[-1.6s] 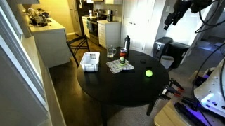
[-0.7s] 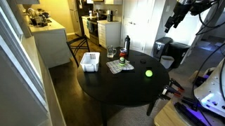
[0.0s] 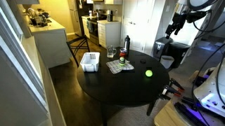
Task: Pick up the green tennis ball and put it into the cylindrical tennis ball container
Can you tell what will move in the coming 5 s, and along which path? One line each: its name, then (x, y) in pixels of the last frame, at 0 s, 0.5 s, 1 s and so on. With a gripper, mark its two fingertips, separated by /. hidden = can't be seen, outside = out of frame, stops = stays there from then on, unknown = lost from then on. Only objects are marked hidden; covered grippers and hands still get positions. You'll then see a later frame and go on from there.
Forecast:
gripper: (175, 35)/(167, 39) (166, 45)/(159, 48) (159, 48)/(154, 51) (155, 52)/(150, 56) (153, 56)/(149, 60) (152, 56)/(148, 60) (152, 56)/(148, 60) (150, 61)/(145, 65) (149, 67)/(145, 70) (150, 69)/(146, 73) (150, 71)/(145, 74)

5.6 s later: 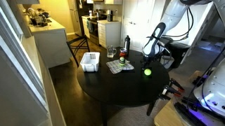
gripper: (148, 68)/(144, 71) (150, 68)/(146, 71) (155, 70)/(152, 73) (154, 70)/(150, 74) (149, 72)/(146, 76) (149, 72)/(146, 76) (147, 71)/(145, 74) (146, 72)/(145, 73) (146, 72)/(145, 73) (148, 70)/(145, 74) (151, 71)/(148, 75)

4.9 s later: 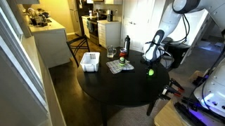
green tennis ball: (150, 72) (150, 72) (149, 70) (146, 62) (143, 57) (141, 52) (137, 45) (135, 44) (133, 44) (133, 44) (132, 42)
gripper: (151, 71)/(148, 75) (151, 72)/(150, 75) (150, 69)/(148, 73) (146, 61)/(145, 64) (143, 55)/(142, 59) (141, 50)/(141, 55) (137, 43)/(136, 48) (135, 43)/(134, 47) (134, 42)/(132, 47) (134, 42)/(132, 47) (132, 40)/(130, 44)

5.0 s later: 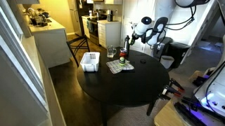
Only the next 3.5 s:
green tennis ball: (132, 42) (127, 41) (121, 41) (121, 43) (121, 45) (122, 45) (123, 48) (123, 53)
gripper: (132, 40)/(130, 44) (128, 40)/(126, 44) (122, 40)/(120, 44) (122, 43)/(119, 46) (123, 44)/(119, 47) (122, 45)/(119, 47) (124, 45)/(121, 48) (125, 44)/(121, 48)

